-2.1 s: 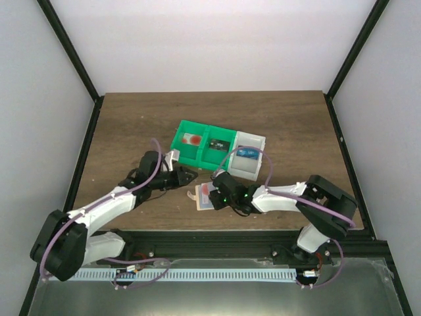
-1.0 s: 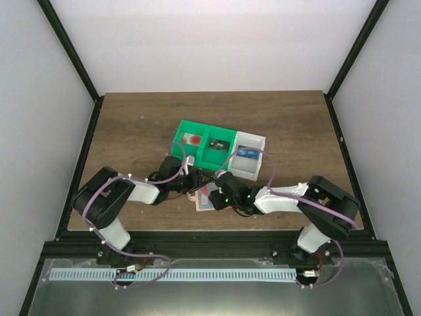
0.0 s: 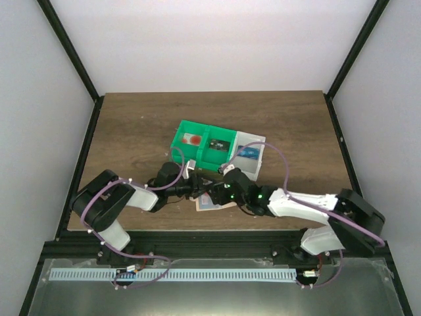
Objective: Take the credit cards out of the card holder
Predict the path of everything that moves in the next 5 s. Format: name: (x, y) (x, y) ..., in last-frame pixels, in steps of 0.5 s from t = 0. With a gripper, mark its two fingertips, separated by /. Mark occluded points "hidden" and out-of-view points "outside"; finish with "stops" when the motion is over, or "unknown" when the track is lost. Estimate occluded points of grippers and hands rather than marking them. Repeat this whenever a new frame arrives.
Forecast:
white card with red circles: (207, 195) (208, 195) (208, 194) (208, 194) (209, 194) (209, 194) (209, 194) (209, 194) (208, 194) (209, 192) (216, 189)
robot's left gripper: (211, 187)/(216, 181) (221, 185)/(226, 180) (205, 175)/(206, 174) (201, 192)/(201, 192) stops
robot's right gripper: (208, 190)/(223, 185) (220, 186)/(222, 185) (212, 194)/(216, 192) (212, 195)/(215, 195) (211, 195)/(216, 194) (212, 195)/(216, 195) (211, 195)/(216, 195) (210, 195)/(215, 195) (213, 195)/(214, 195) (214, 194)/(214, 194) (220, 190)/(220, 190)

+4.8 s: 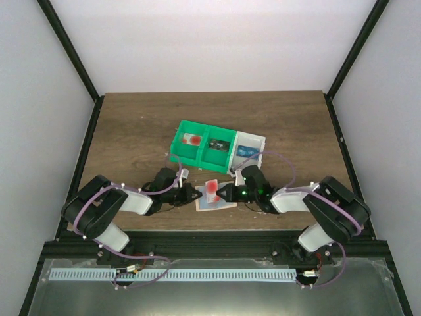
white card with red circles: (212, 191) (222, 185) (214, 186) (212, 190) (209, 189) (204, 184) (191, 158) (187, 139) (189, 137) (190, 140) (191, 140)
robot's left gripper: (201, 194)/(201, 194) (198, 194)/(199, 194) (201, 176)/(205, 176) (201, 181)/(203, 182) (201, 186)/(201, 186) (198, 184)/(198, 184) (178, 159)/(178, 159) (181, 134)/(181, 134) (184, 138)/(184, 138) (186, 141)/(186, 141) (189, 139)/(189, 139)
robot's right gripper: (217, 192)/(217, 192) (226, 187)/(226, 187) (220, 188)/(220, 188) (219, 191)/(219, 191) (217, 191)/(217, 191) (215, 192)/(219, 185) (224, 181)/(235, 172) (229, 180)/(242, 171) (233, 180)/(247, 170) (235, 180)/(249, 171) (237, 178)/(252, 168)

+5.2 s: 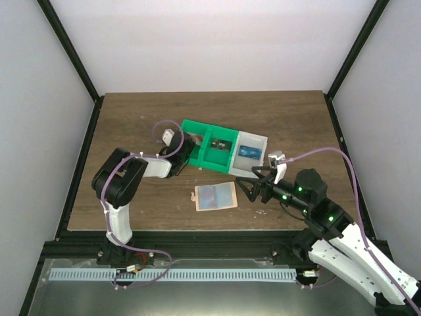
robot's left gripper: (189, 139)/(189, 139) (191, 137)/(191, 137) (193, 139)/(195, 137) (190, 137)/(194, 133) (183, 131)/(192, 124) (189, 165)/(196, 163) (201, 194)/(209, 190) (202, 191)/(211, 187) stops
robot's right gripper: (237, 178)/(252, 168) (238, 178)/(253, 168) (238, 178)/(253, 168) (238, 177)/(253, 168) (236, 177)/(252, 170) (229, 187)/(238, 186) (224, 196)/(224, 196) (226, 201)/(226, 201) stops

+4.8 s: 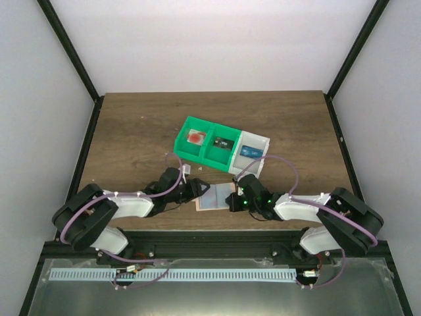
robot's left gripper: (201, 190)/(210, 186) (203, 190)/(211, 186) (206, 189)/(213, 184) (202, 189)/(211, 185) (199, 187)/(209, 183) (202, 188)/(212, 184) (201, 189)/(211, 185) (201, 190)/(211, 185) (203, 190)/(213, 186) (206, 190)/(215, 185) (214, 188)/(222, 183)

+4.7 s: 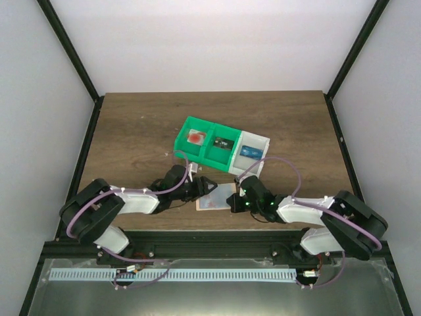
robot's left gripper: (208, 190)/(217, 185) (217, 189)/(225, 184) (218, 186)/(226, 182) (212, 179)/(222, 175) (202, 185)/(212, 180) (203, 188)/(213, 183) (210, 189)/(219, 185) (219, 187)/(227, 182) (226, 183)/(234, 178) (231, 174)/(240, 169) (204, 188)/(216, 183)
robot's right gripper: (227, 200)/(227, 200) (231, 192)/(234, 192) (230, 192)/(235, 191) (225, 197)/(229, 195) (217, 199)/(221, 197) (223, 201)/(227, 200) (224, 202)/(228, 202) (226, 198)/(230, 197) (225, 196)/(229, 194) (221, 204)/(225, 202) (227, 207)/(228, 206)

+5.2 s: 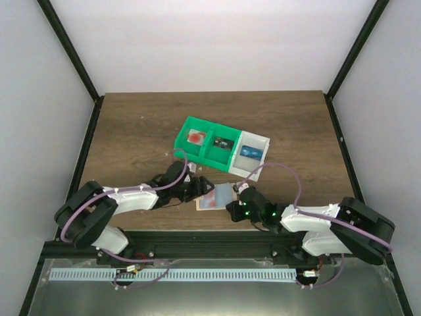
robot's left gripper: (202, 192)/(214, 187) (205, 190)/(217, 185) (217, 194)/(228, 188) (223, 191)/(233, 185) (233, 180)/(243, 175) (222, 172)/(231, 168) (204, 189)/(204, 189) (201, 194)/(201, 194) stops
robot's right gripper: (227, 206)/(227, 206) (227, 206)/(228, 205) (227, 205)/(228, 205) (227, 200)/(228, 200) (224, 203)/(226, 202) (220, 205)/(223, 204) (217, 203)/(221, 202) (213, 202)/(217, 202) (214, 201)/(215, 201) (217, 202)/(217, 202) (221, 201)/(221, 201)

